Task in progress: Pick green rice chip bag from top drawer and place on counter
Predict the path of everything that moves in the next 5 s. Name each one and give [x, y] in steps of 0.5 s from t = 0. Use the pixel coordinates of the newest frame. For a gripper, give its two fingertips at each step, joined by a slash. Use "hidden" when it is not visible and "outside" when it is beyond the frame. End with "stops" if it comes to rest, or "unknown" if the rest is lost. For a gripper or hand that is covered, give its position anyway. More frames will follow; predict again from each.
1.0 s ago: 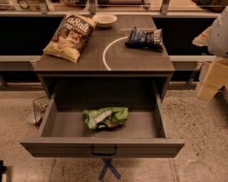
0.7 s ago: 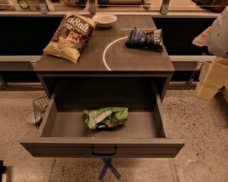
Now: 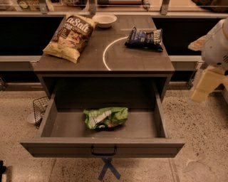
green rice chip bag: [106, 118] [106, 118] [106, 118] [106, 118] [106, 118] [106, 118] [106, 118] [106, 118] [106, 118] [101, 115] [108, 115]
robot gripper: [188, 47]/[193, 102] [169, 60]/[177, 106] [152, 73]/[166, 116] [149, 76]/[164, 119] [141, 85]/[154, 127] [127, 88]/[143, 125] [115, 89]/[131, 125] [106, 94]/[121, 128] [99, 101]/[113, 130] [101, 105]/[108, 122] [109, 105]/[114, 117]

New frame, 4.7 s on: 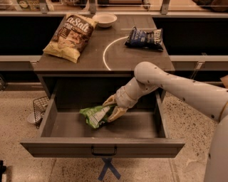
green rice chip bag: [102, 114] [111, 115] [117, 106] [122, 94] [128, 81] [129, 62] [130, 43] [127, 37] [122, 41] [118, 46] [117, 46]
blue chip bag: [145, 39] [145, 39] [145, 39] [145, 39] [145, 39] [145, 39] [145, 39] [145, 39] [146, 39] [148, 39] [149, 41]
robot gripper: [103, 105]/[108, 121] [112, 105]/[117, 115] [118, 96]/[123, 104] [123, 82]/[128, 92] [128, 69]/[133, 79] [130, 49]/[134, 59] [131, 29]/[135, 40] [128, 25]/[131, 35] [123, 30]/[125, 41] [122, 33]/[121, 50] [130, 27]/[124, 61]

